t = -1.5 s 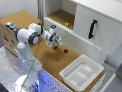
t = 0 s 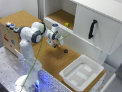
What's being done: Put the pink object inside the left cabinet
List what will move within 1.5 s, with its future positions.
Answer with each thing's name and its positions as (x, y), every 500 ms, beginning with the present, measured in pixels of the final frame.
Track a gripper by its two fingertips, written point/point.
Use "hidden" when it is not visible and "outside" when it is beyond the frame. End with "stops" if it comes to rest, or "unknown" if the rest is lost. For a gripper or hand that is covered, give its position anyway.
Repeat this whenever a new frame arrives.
small pink object: (58, 46) (56, 35) (57, 28) (58, 22)
robot gripper: (56, 45)/(59, 46) (55, 35)/(58, 36) (56, 28)/(59, 29) (57, 21)/(60, 23)

